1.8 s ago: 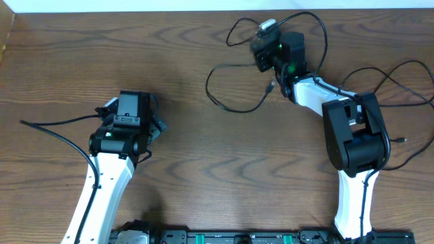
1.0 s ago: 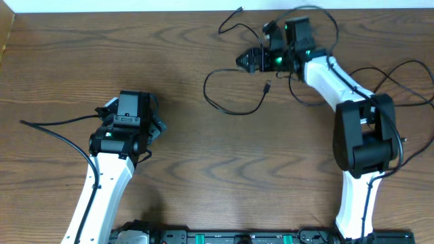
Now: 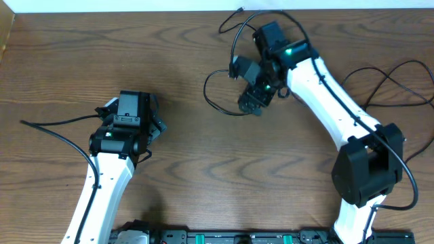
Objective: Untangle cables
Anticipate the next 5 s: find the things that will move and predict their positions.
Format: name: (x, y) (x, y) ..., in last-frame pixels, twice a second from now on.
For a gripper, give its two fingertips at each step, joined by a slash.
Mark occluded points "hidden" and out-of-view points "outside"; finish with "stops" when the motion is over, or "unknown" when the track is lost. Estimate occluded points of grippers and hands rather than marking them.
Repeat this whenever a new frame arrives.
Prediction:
short black cable: (237, 68) (237, 68) (237, 68) (236, 63) (235, 47) (233, 44) (232, 44) (229, 45) (225, 49) (222, 55) (221, 57)
robot's right gripper: (242, 109)/(256, 83) (237, 129)/(246, 102) (243, 115)/(251, 102) (244, 105)/(252, 96) (247, 71)/(260, 68) (286, 54)/(303, 54) (271, 48)/(292, 44) (237, 44)/(261, 31) (222, 72)/(240, 58) (206, 103)/(221, 84) (208, 99)/(223, 81)

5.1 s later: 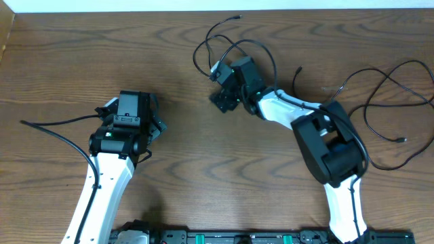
robot's right gripper: (211, 96)/(227, 78) (215, 63)/(237, 39) (266, 89)/(293, 69) (293, 102)/(320, 91) (316, 100)/(346, 95) (362, 109)/(393, 114) (349, 108)/(381, 116) (350, 123)/(385, 132) (346, 161)/(379, 175) (344, 162)/(377, 177) (355, 153)/(386, 171)

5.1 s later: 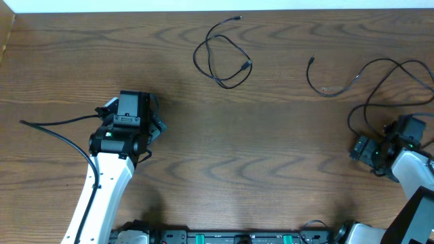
long black cable: (382, 104) (380, 100) (380, 81) (376, 54) (375, 52) (374, 49) stops
robot's right gripper: (356, 152)/(386, 169) (360, 141)/(390, 156) (365, 117)/(394, 128) (343, 79)/(369, 86) (331, 71)/(354, 78) (323, 91)/(349, 100) (341, 62)/(372, 70) (338, 71)/(368, 80) stops

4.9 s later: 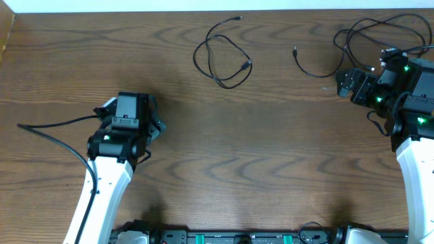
robot's left gripper: (122, 143)/(150, 121) (115, 140)/(143, 116) (114, 152)/(140, 129) (120, 143)/(140, 125) (119, 142)/(137, 128) (117, 144)/(142, 130) (115, 143)/(144, 131) (114, 143)/(144, 131) (120, 137)/(155, 133) (126, 137)/(162, 136) (127, 137)/(162, 136)

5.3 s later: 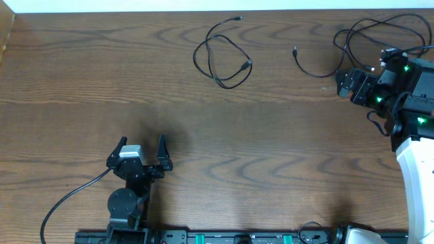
robot's right gripper: (337, 73)/(367, 82) (337, 73)/(367, 82) (335, 80)/(365, 90) (339, 74)/(372, 79) (332, 101)/(366, 102) (328, 123)/(361, 126) (325, 138)/(361, 138) (327, 136)/(366, 134) (323, 137)/(361, 134) stops

